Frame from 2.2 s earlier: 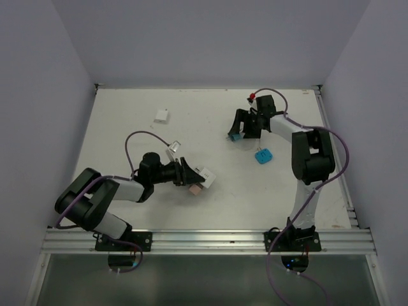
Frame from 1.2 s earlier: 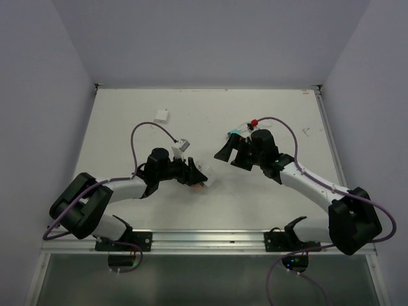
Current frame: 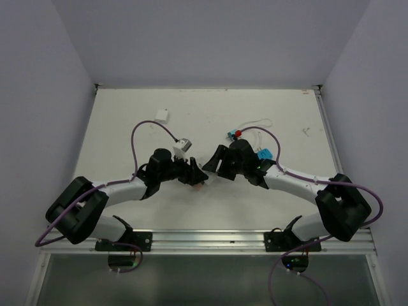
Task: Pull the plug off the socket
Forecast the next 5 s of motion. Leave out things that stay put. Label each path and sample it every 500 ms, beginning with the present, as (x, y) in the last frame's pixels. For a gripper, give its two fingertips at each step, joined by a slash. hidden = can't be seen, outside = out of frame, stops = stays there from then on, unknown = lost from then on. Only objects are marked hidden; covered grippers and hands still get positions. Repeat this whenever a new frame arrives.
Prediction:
white cube socket: (207, 177) (213, 174) (220, 171) (222, 170) (224, 169) (224, 167) (230, 165) (236, 163) (236, 165) (234, 167) (233, 170)
pink plug: (198, 184) (203, 182) (209, 180) (211, 178) (212, 175) (211, 174) (210, 175) (209, 177) (202, 164) (191, 148) (202, 149)
flat white plug: (200, 167) (207, 163) (215, 161) (218, 159) (220, 158) (219, 157) (225, 156) (230, 156) (230, 157) (229, 158) (227, 161)
robot's left gripper: (199, 172)/(208, 176) (195, 166)/(208, 173) (192, 176)/(205, 181) (203, 181)/(213, 186) (209, 174)/(218, 179) (212, 175)/(215, 176) (210, 176)/(214, 177) (208, 179)/(212, 180) (197, 170)/(200, 170) (188, 147)/(191, 146) (182, 149)/(195, 143)
robot's right gripper: (204, 168)/(215, 173) (212, 166)/(223, 171) (219, 165)/(230, 171) (221, 164)/(231, 171) (222, 163)/(231, 171) (221, 161)/(229, 169) (221, 162)/(229, 170) (236, 156)/(244, 165) (239, 157)/(248, 165) (235, 162)/(245, 167) (230, 165)/(241, 167)

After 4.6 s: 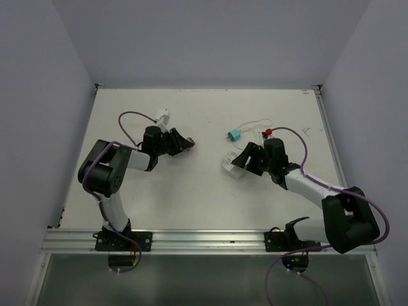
white cube socket: (234, 167) (231, 171) (224, 177) (221, 181) (221, 181) (220, 181) (216, 178) (213, 177) (214, 177) stops
pink plug: (189, 143) (202, 149) stops
flat white plug: (229, 159) (224, 163) (215, 171) (210, 175) (210, 175) (209, 174) (206, 169) stops
robot's left gripper: (188, 146)/(192, 144) (181, 149)/(194, 144) (181, 163)/(194, 159) (201, 175)/(211, 173) (208, 173)/(209, 172) (204, 168)/(206, 167) (201, 164)/(203, 164) (200, 163)/(202, 163) (201, 163)/(202, 163) (200, 164)/(201, 164) (197, 164)/(209, 162)
robot's right gripper: (233, 162)/(243, 167) (226, 169)/(238, 169) (218, 179)/(228, 173) (218, 179)/(228, 173) (219, 180)/(230, 173) (220, 184)/(230, 177) (218, 189)/(233, 180) (211, 176)/(228, 167) (210, 180)/(225, 173) (211, 182)/(222, 176) (214, 184)/(225, 176)

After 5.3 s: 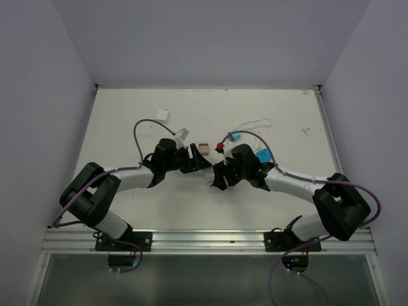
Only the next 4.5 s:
white cube socket: (218, 177) (217, 177) (211, 173) (216, 173) (222, 177) (225, 179) (226, 183) stops
flat white plug: (207, 168) (207, 167) (201, 163) (189, 141) (185, 140) stops
robot's left gripper: (202, 167)/(211, 165) (208, 165)/(210, 165) (200, 159)/(202, 159) (188, 136)/(190, 136) (184, 138)/(186, 137) (177, 141)/(190, 135) (156, 137)/(174, 131) (128, 126)/(151, 120) (79, 110)/(108, 101) (38, 129)/(68, 113)
robot's right gripper: (214, 184)/(224, 176) (214, 184)/(224, 176) (208, 179)/(218, 171) (214, 183)/(224, 176) (218, 186)/(228, 179) (222, 188)/(232, 181) (223, 191)/(234, 184) (221, 180)/(240, 170) (271, 135)/(301, 134) (321, 139)/(353, 144)

